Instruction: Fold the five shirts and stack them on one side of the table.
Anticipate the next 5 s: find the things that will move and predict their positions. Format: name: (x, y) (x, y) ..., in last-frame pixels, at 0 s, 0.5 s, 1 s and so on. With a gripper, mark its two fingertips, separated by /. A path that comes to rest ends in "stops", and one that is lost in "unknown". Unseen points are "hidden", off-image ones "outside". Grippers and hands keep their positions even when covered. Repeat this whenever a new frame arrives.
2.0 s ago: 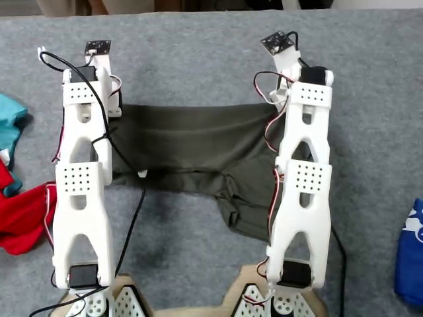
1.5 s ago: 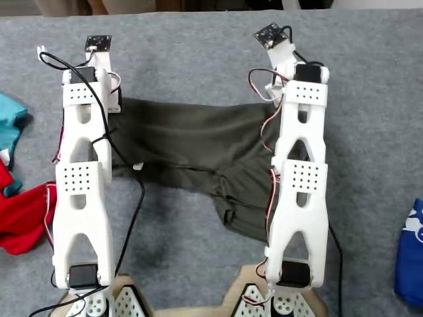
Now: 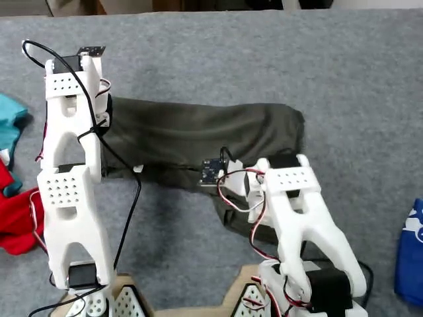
right gripper: (258, 196)/(260, 219) (258, 197)/(259, 219) (256, 198)/(257, 219) (256, 197)/(256, 218) (256, 190)/(256, 211) (254, 188)/(254, 210) (251, 194)/(252, 216) (249, 206)/(250, 226) (249, 211)/(250, 231) (245, 222)/(246, 231) (243, 223)/(243, 229)

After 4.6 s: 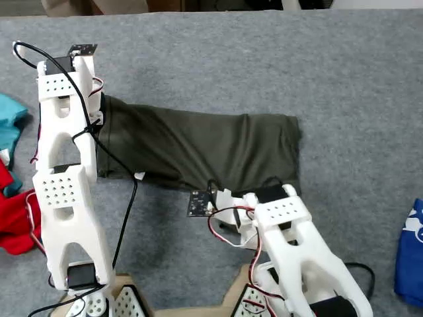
dark olive shirt: (208, 158) (208, 157) (203, 153) (199, 149) (197, 146) stops
left gripper: (91, 141)/(98, 135) (91, 141)/(98, 135) (89, 140)/(96, 135) (88, 140)/(95, 135) (87, 140)/(94, 135) (87, 140)/(94, 135) (87, 138)/(94, 133) (97, 142)/(108, 127) (95, 143)/(107, 128) (80, 139)/(92, 126) (91, 143)/(101, 130)
right gripper: (244, 225)/(245, 231) (243, 223)/(243, 228) (247, 192)/(247, 197) (251, 162)/(251, 167) (253, 141)/(253, 147) (251, 136)/(253, 142) (261, 135)/(268, 149) (268, 141)/(277, 157) (269, 141)/(277, 157) (269, 141)/(278, 157) (275, 142)/(284, 158)

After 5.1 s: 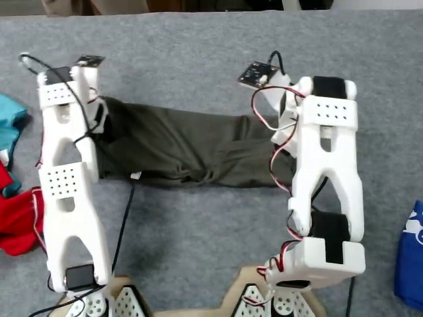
dark olive shirt: (195, 147) (193, 146) (193, 145) (204, 146) (216, 146) (225, 147) (232, 147) (238, 148) (243, 148) stops
left gripper: (94, 145)/(104, 131) (97, 140)/(101, 136) (105, 137)/(110, 134) (143, 135)/(148, 133) (192, 138)/(197, 137) (225, 139)/(229, 138) (245, 140)/(250, 139) (258, 144)/(268, 143) (271, 149)/(285, 148) (238, 136)/(252, 133) (209, 132)/(218, 130)
right gripper: (277, 142)/(286, 158) (285, 137)/(294, 153) (305, 129)/(316, 142) (342, 127)/(358, 134) (361, 133)/(375, 142) (369, 135)/(382, 145) (369, 135)/(382, 145) (369, 135)/(382, 145) (369, 135)/(382, 145) (346, 132)/(361, 139) (309, 134)/(325, 139)

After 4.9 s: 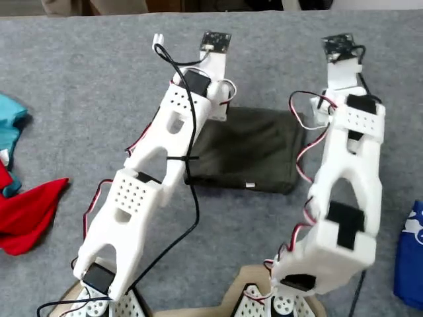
left gripper: (210, 131)/(219, 129) (206, 134)/(213, 133) (204, 137)/(210, 136) (206, 138)/(212, 137) (207, 143)/(213, 141) (203, 167)/(209, 166) (202, 160)/(208, 160) (202, 142)/(209, 141) (204, 135)/(211, 134) (202, 134)/(209, 133) (194, 134)/(201, 134)
right gripper: (317, 127)/(334, 133) (286, 150)/(300, 156) (268, 160)/(280, 166) (277, 144)/(288, 150) (285, 130)/(296, 136) (291, 126)/(300, 129) (294, 129)/(302, 133) (295, 134)/(303, 140) (275, 165)/(284, 174) (274, 171)/(283, 180) (275, 175)/(282, 187)

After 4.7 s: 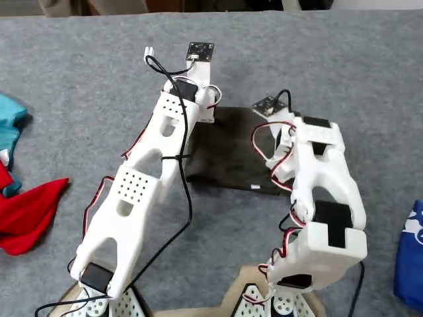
dark olive shirt: (244, 149) (243, 149) (243, 148) (243, 148) (243, 148) (253, 149) (281, 156) (341, 179) (397, 208) (418, 233) (418, 249)
left gripper: (202, 133)/(208, 133) (188, 135)/(195, 135) (175, 137)/(181, 137) (156, 148)/(163, 147) (134, 164)/(141, 164) stops
right gripper: (275, 172)/(284, 181) (275, 177)/(280, 192) (274, 182)/(276, 203) (274, 185)/(274, 202) (273, 187)/(274, 194) (285, 177)/(285, 184) (310, 178)/(309, 183) (360, 198)/(357, 203) (394, 216)/(391, 221) outside outside

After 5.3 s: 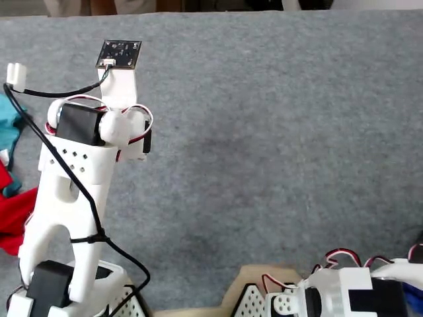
dark olive shirt: (418, 251) (417, 253) (416, 257) (414, 262) stops
red shirt: (20, 213) (20, 213) (20, 213) (19, 212) (15, 210) (22, 205) (73, 189) (125, 172) (155, 162) stops
left gripper: (133, 165)/(141, 164) (133, 165)/(141, 164) (109, 167)/(116, 165) (9, 176)/(18, 167) outside outside outside outside (135, 146)/(165, 137) outside outside
right gripper: outside outside outside (363, 201)/(366, 218) (317, 185)/(324, 201) (283, 172)/(292, 187) (293, 170)/(302, 185) (304, 167)/(312, 182) (284, 163)/(292, 177) (219, 156)/(227, 168) (154, 148)/(163, 159)

